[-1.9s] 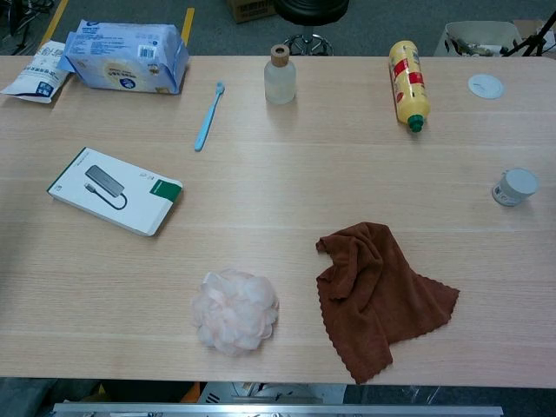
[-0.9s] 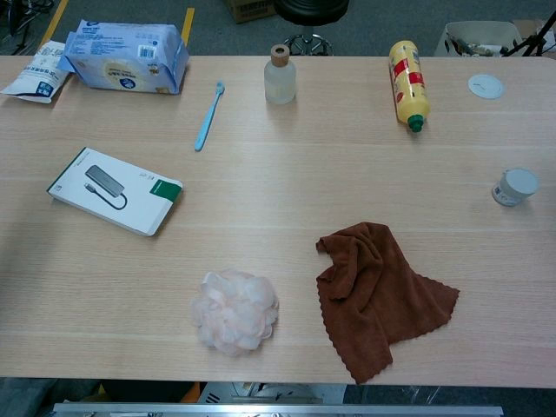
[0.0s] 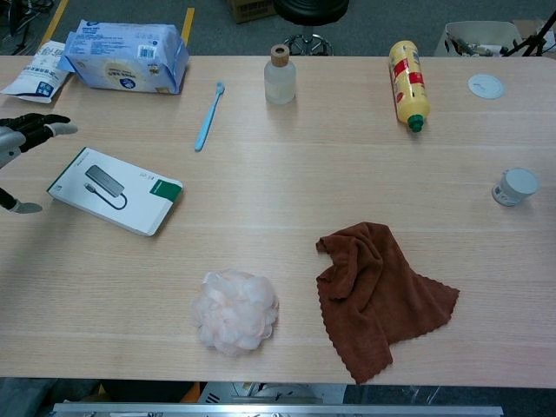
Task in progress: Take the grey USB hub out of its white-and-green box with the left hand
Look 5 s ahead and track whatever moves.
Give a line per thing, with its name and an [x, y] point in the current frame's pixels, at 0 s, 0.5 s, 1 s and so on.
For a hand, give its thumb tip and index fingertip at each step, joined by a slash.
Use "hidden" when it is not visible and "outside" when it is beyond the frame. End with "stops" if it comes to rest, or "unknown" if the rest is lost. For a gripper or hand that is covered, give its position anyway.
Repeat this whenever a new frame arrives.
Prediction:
left robot hand: [41, 208]/[76, 129] [59, 210]/[105, 142] [62, 215]/[113, 154] [64, 212]/[118, 155] [67, 213]/[120, 157] [73, 214]/[128, 159] [80, 211]/[134, 156] [84, 211]/[139, 157] [88, 212]/[143, 160] stops

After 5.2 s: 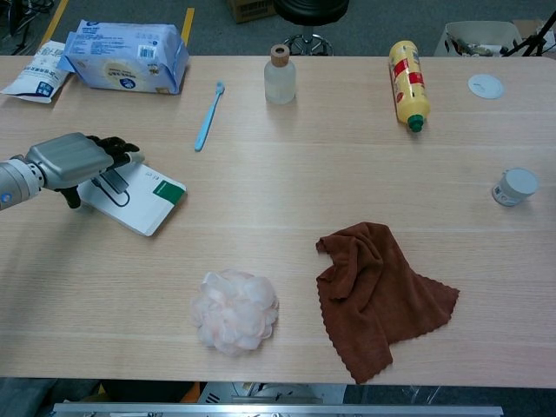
white-and-green box: [122, 188] [118, 189] [117, 186] [113, 173] [97, 147] [88, 125] [74, 95] [58, 65] [44, 43] [53, 85] [74, 167]
left robot hand: [90, 208]/[143, 159] [89, 208]/[139, 162] [87, 205]/[137, 160] [80, 193]/[134, 144] [69, 164]/[123, 121] [63, 143]/[118, 103] [48, 117]/[104, 73] [29, 87]/[84, 39] [11, 65]/[66, 10] [18, 106]/[69, 48] [39, 187]/[88, 129]

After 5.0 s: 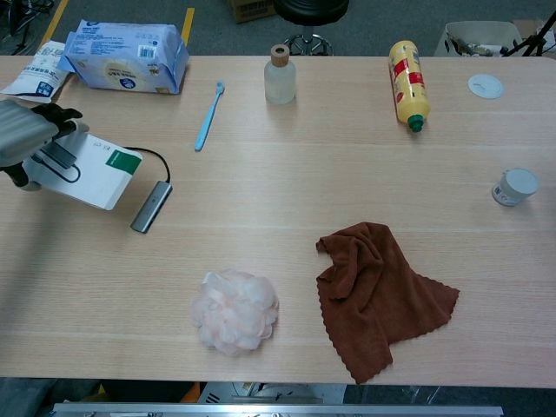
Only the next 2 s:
white-and-green box: [74, 167] [55, 169] [59, 183] stops
left robot hand: [39, 187]/[88, 129] [20, 191]/[66, 134] [23, 200]/[64, 137] [35, 185]/[63, 114] outside

